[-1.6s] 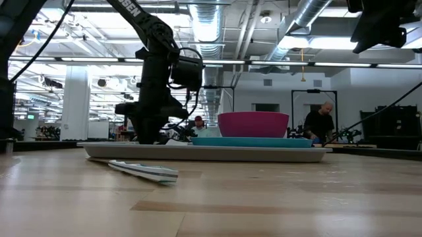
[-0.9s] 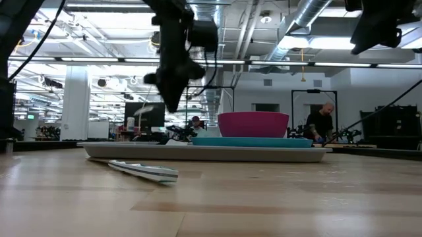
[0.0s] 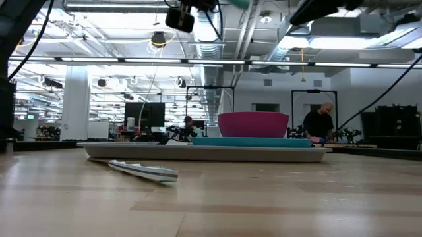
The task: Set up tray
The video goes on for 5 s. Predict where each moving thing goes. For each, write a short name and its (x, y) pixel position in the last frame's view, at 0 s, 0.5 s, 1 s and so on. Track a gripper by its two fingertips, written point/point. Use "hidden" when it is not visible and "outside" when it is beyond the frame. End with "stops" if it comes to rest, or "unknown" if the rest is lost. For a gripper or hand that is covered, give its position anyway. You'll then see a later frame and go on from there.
white and green knife: (236, 1) hidden hidden (250, 1) (246, 1) (242, 1) hidden hidden hidden hidden (242, 0)
robot's left gripper: outside outside outside outside outside outside outside outside outside outside (215, 1)/outside
robot's right gripper: (293, 25)/(292, 24) (263, 11)/(263, 9) (258, 5)/(258, 3) (262, 13)/(261, 11) (256, 13)/(254, 12) (244, 7)/(244, 5) (238, 15)/(238, 13) (236, 13)/(236, 12) (238, 13)/(238, 13) (240, 16)/(240, 16) (241, 18)/(241, 18)

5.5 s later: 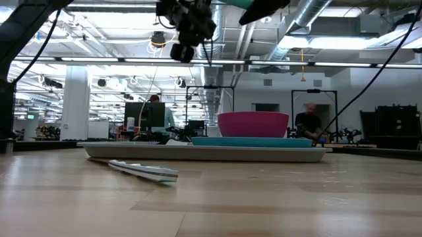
white and green knife: (236, 2) (205, 29) (174, 55) (157, 79) (151, 102) (147, 119) (145, 127) (138, 134) (135, 136) (135, 138) (135, 141)
robot's left gripper: (208, 41)/(210, 34) (182, 67)/(185, 65) (151, 44)/(153, 44) (144, 30)/(146, 30) stops
robot's right gripper: (240, 23)/(240, 24) (221, 35)/(222, 37) (167, 42)/(168, 45) (142, 73)/(142, 75) (138, 97)/(138, 99) (142, 115)/(141, 117) (148, 118)/(148, 120) (127, 121)/(127, 124) (128, 122)/(127, 126) (121, 106)/(117, 121) (106, 75)/(100, 93)

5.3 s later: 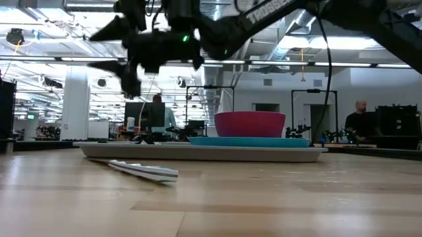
robot's left gripper: (144, 32)/(146, 31) (143, 32)/(145, 30) (143, 31)/(145, 30) (142, 30)/(144, 28) (131, 19)/(132, 16) (66, 34)/(61, 28) (58, 42)/(53, 37) (64, 36)/(58, 30) (66, 43)/(61, 38) (73, 41)/(69, 36) (76, 41)/(72, 35)
robot's right gripper: (92, 42)/(90, 65) (139, 5)/(155, 31) outside/(215, 25) (172, 54)/(214, 83) (152, 73)/(196, 102) (152, 83)/(195, 112) (145, 98)/(182, 120) (126, 83)/(166, 111) (140, 95)/(178, 118) (131, 115)/(173, 137) (101, 48)/(141, 85)

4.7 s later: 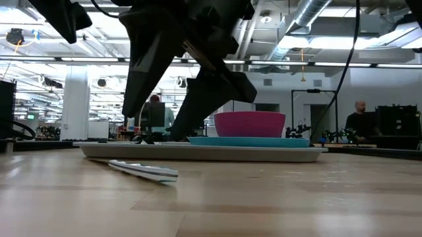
robot's left gripper: (75, 41)/(70, 36) (76, 40)/(72, 35) (85, 47)/(81, 41) (94, 83)/(97, 76) (122, 118)/(132, 111) (90, 132)/(124, 115) (96, 130)/(134, 111) (108, 115)/(138, 106) (125, 167)/(160, 158) (110, 188)/(147, 182) (103, 191)/(132, 187)
robot's right gripper: (131, 115)/(172, 137) outside/(112, 45) outside outside/(251, 2) (292, 5)/(292, 32) (310, 23)/(307, 45) (319, 35)/(315, 53) (314, 41)/(310, 56) (315, 42)/(309, 56) stops

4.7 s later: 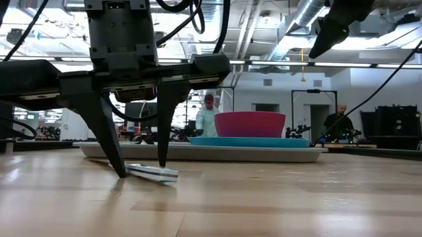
white and green fork: (137, 170) (134, 171) (131, 172) (111, 153) (73, 114) (58, 74) (83, 66) (118, 89) (146, 109) (150, 125) (149, 140)
robot's left gripper: (105, 190)/(142, 184) (111, 190)/(122, 188) (108, 191)/(115, 190) (84, 163)/(88, 163) (80, 113)/(84, 113) (41, 76)/(47, 75) (82, 59)/(85, 59) (120, 91)/(122, 91) (148, 105)/(149, 105) (152, 131)/(153, 131) (153, 144)/(154, 144)
robot's right gripper: (317, 44)/(311, 57) (318, 44)/(311, 57) (318, 44)/(310, 57) (317, 44)/(310, 57) (316, 43)/(309, 56) (314, 41)/(307, 55) (311, 38)/(304, 52) (310, 38)/(304, 53) (310, 38)/(306, 54) stops

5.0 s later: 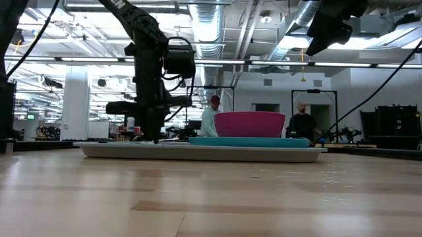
robot's left gripper: (153, 144)/(154, 144) (149, 145)/(152, 144) (147, 145)/(154, 144) (157, 131)/(166, 129) (172, 75)/(180, 70) (185, 40)/(193, 32) (185, 34)/(193, 25) (185, 34)/(194, 25) (200, 3)/outside outside outside
robot's right gripper: (308, 37)/(308, 55) (308, 37)/(308, 55) (308, 37)/(308, 55) (315, 21)/(310, 40) outside outside outside/(346, 7) (358, 35)/(338, 54) (363, 33)/(341, 54) stops

